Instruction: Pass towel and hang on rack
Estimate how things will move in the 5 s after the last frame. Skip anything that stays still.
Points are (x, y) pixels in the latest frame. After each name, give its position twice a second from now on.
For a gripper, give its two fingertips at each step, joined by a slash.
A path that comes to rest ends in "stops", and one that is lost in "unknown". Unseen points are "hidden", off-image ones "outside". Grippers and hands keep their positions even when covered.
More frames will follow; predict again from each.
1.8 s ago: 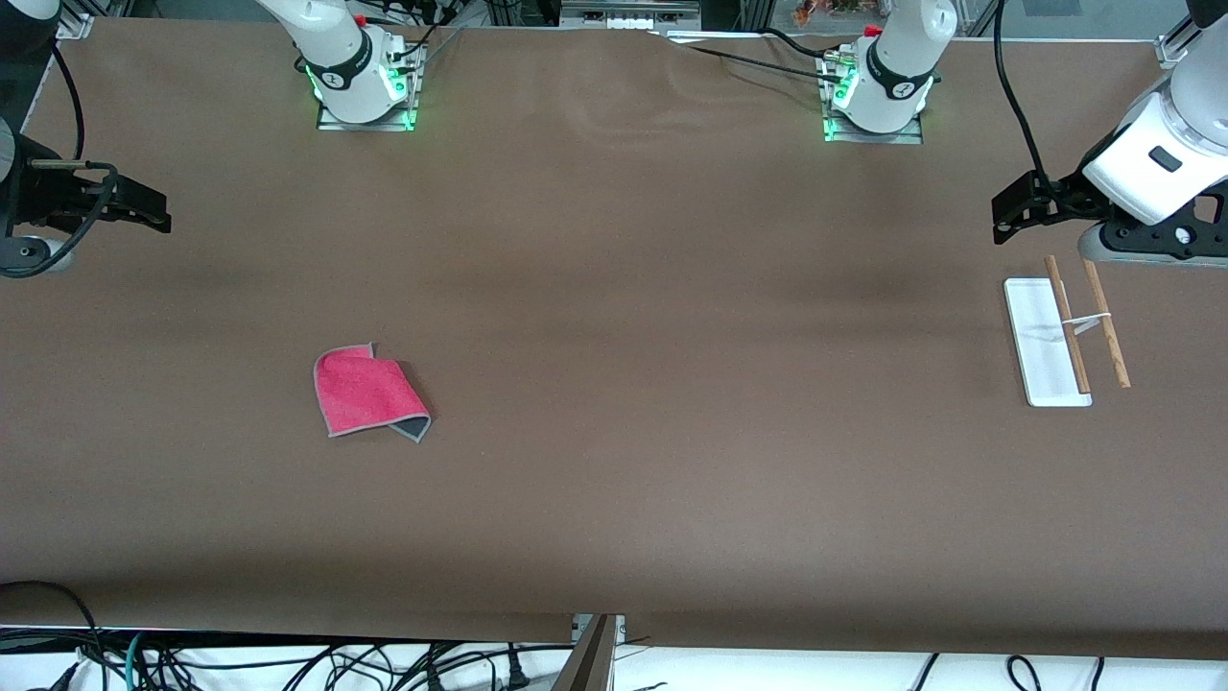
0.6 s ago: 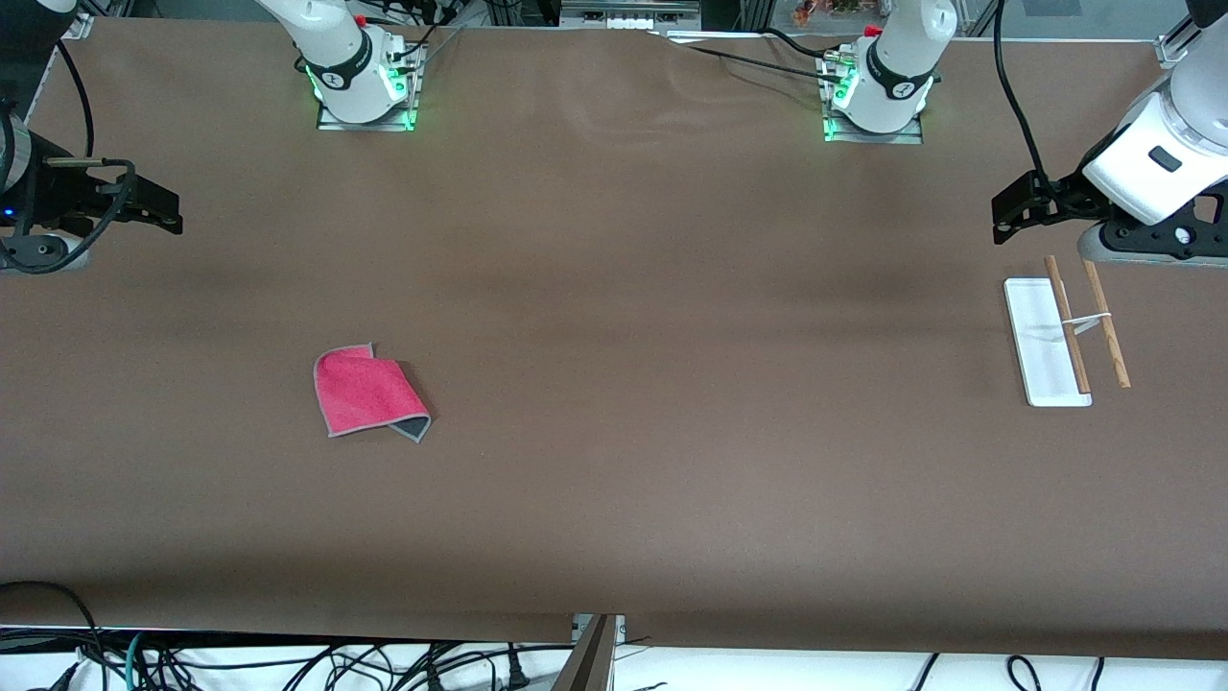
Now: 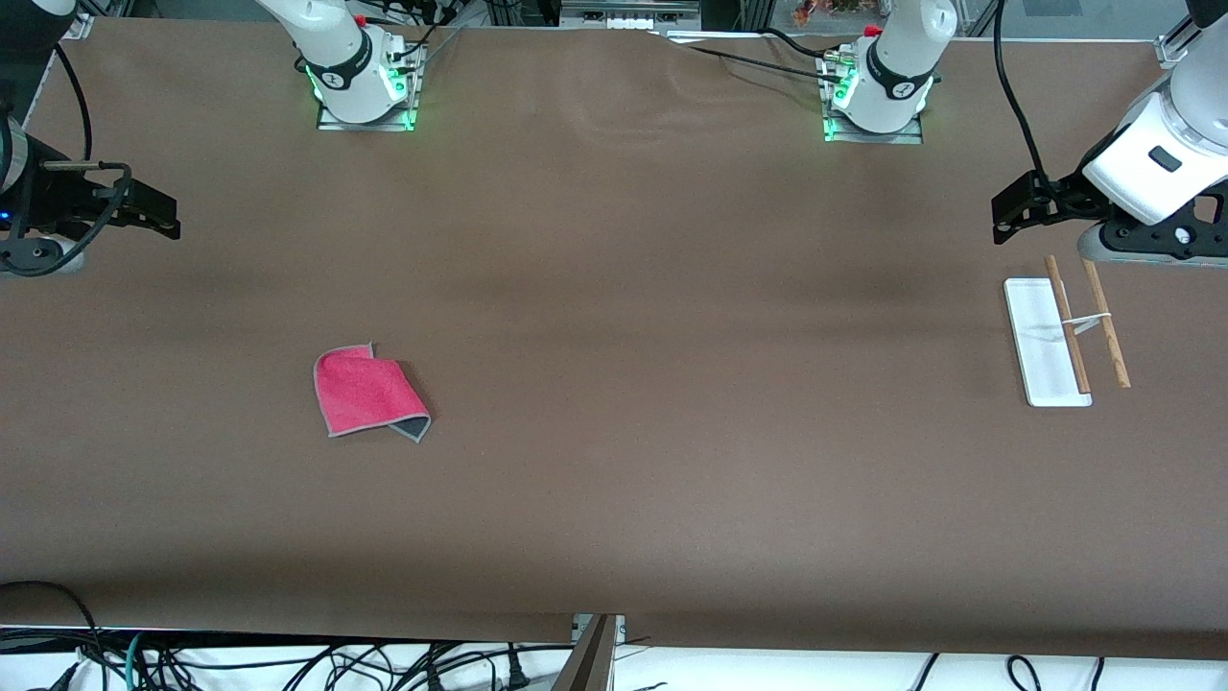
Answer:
pink and grey towel: (368, 392) (368, 392) (368, 392) (368, 392) (368, 392) (368, 392) (368, 392) (368, 392) (368, 392) (375, 399) (414, 424)
robot's right gripper: (91, 235)/(173, 232) (98, 258)/(179, 254) (134, 291)/(210, 286) (178, 348)/(248, 340) (247, 404)/(305, 397) (287, 424)/(339, 417) (308, 423)/(350, 419) (320, 420)/(349, 417) (335, 419)/(336, 419) (338, 422)/(339, 422) (385, 401)/(386, 401)

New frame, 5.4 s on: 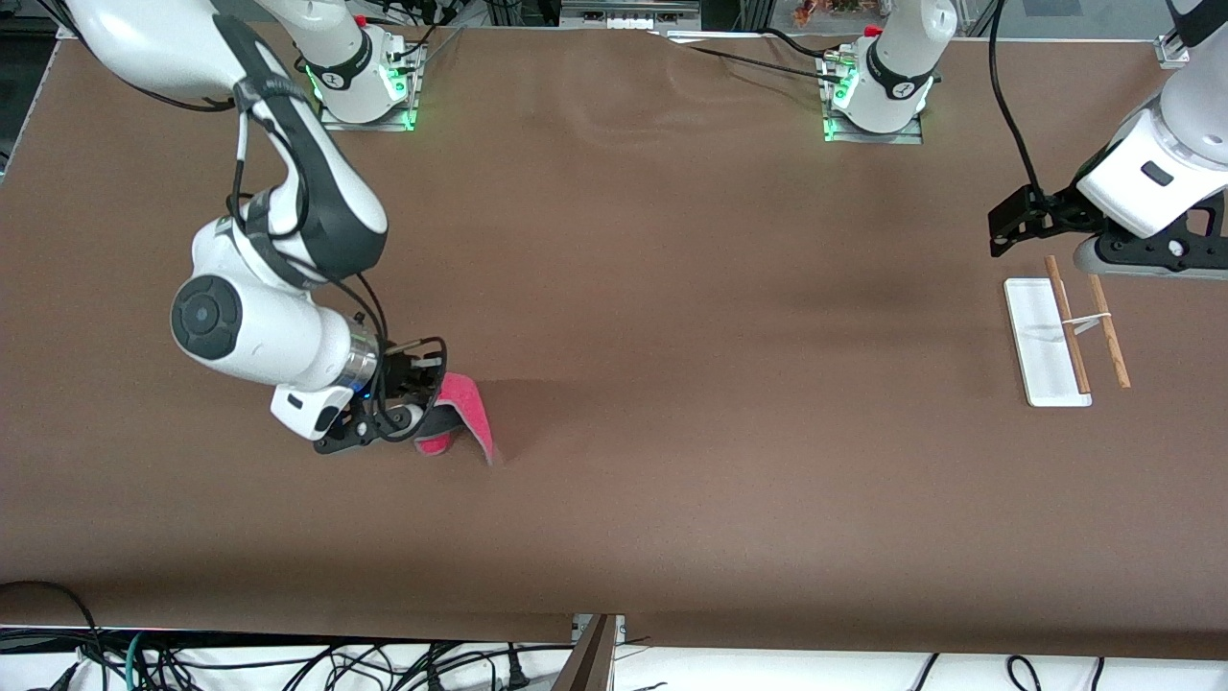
pink and grey towel: (455, 417) (520, 377) (590, 335) (648, 299) (680, 276) (710, 265) (710, 265) (699, 267) (711, 265) (696, 267) (727, 287)
robot's left gripper: (996, 248)/(1077, 252) (979, 255)/(1056, 260) (956, 268)/(1027, 274) (863, 323)/(916, 329) (772, 342)/(816, 343) (719, 351)/(762, 349) (704, 341)/(748, 340) (695, 336)/(738, 334) (684, 326)/(714, 326) (696, 324)/(697, 324) (712, 325)/(713, 325)
robot's right gripper: (431, 388)/(432, 388) (498, 337)/(499, 337) (591, 284)/(593, 284) (662, 246)/(663, 245) (701, 222)/(701, 221) (722, 213)/(723, 212) (728, 218)/(729, 217) (728, 225)/(729, 224) stops

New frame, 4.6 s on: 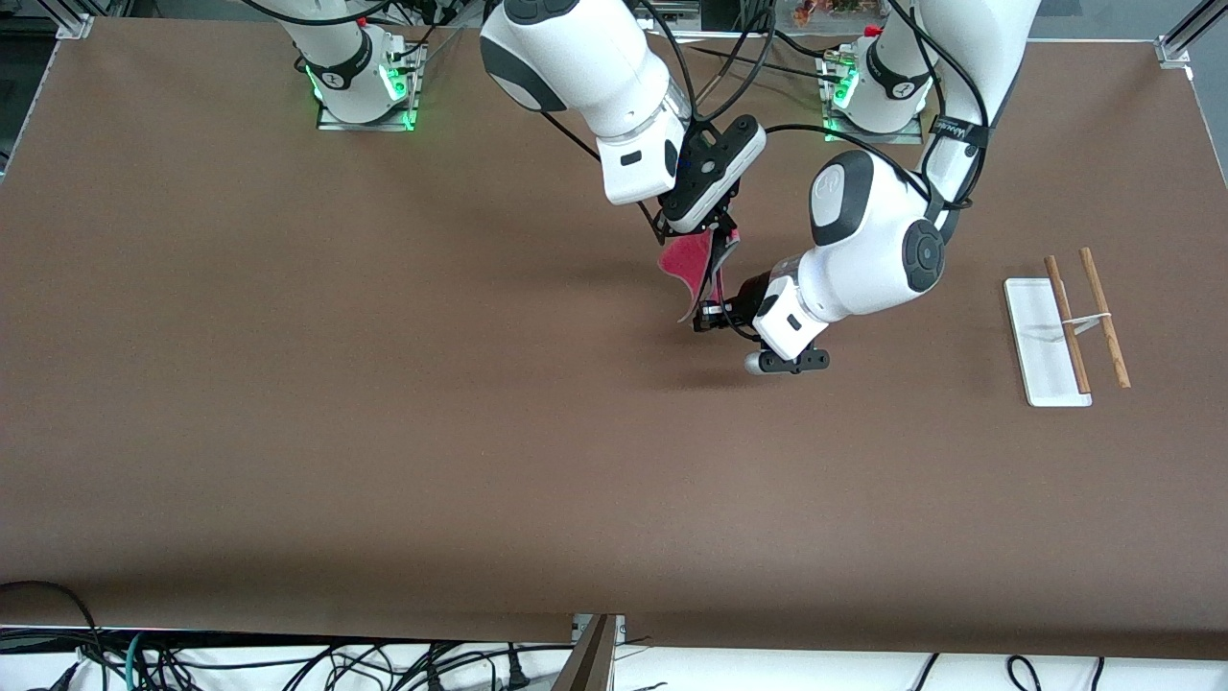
pink and grey towel: (695, 267) (731, 289) (768, 312) (829, 324) (921, 322) (1012, 321) (1059, 322) (1090, 322) (1108, 323) (1091, 327) (1084, 328)
robot's left gripper: (696, 324)/(697, 324) (718, 325)/(719, 325) (765, 318)/(766, 318) (853, 310)/(854, 310) (956, 303)/(958, 303) (1061, 294)/(1062, 294) (1117, 297)/(1119, 298) (1186, 293)/(1188, 294) (1184, 309)/(1186, 310) (1147, 316)/(1175, 334) (1158, 306)/(1211, 339)
robot's right gripper: (727, 230)/(728, 229) (724, 234)/(726, 232) (692, 266)/(724, 233) (575, 313)/(634, 269) (357, 358)/(430, 335) (156, 358)/(233, 357) (35, 282)/(121, 280) (47, 261)/(132, 255) (70, 253)/(154, 247) stops

